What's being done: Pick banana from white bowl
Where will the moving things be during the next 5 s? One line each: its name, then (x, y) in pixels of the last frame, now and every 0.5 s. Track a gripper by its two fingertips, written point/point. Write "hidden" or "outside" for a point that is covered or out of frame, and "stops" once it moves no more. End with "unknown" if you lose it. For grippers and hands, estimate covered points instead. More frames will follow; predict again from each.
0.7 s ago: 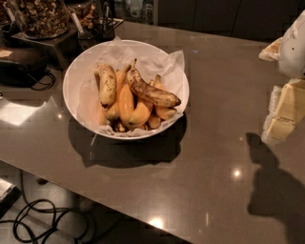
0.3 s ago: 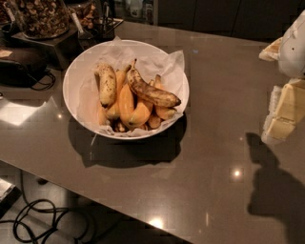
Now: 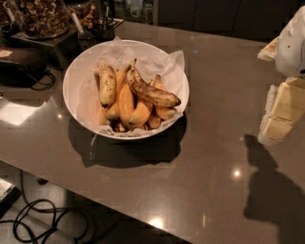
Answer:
robot gripper: (266, 142)/(260, 57) (232, 145)/(239, 58) (203, 138)/(216, 56) (177, 126)/(193, 52) (150, 114)/(170, 48) (144, 113)/(171, 50) (138, 111)/(173, 60) (136, 110)/(176, 70) (133, 111)/(173, 73) (128, 112)/(167, 73) (129, 109)/(162, 76)

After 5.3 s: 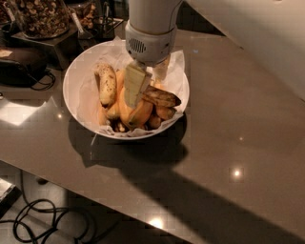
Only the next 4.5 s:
brown overripe banana: (150, 91) (151, 90) (154, 89) (156, 86) (163, 78) (165, 69) (163, 66) (166, 68) (165, 72) (161, 75)
robot gripper: (131, 106)/(160, 78) (139, 103)/(163, 80) (150, 97)/(162, 83) (150, 94)/(161, 80) (152, 84)/(163, 70) (153, 75)/(164, 62) (151, 72)/(162, 60) (154, 73)/(165, 61) (153, 76)/(164, 64) (147, 78)/(158, 66)

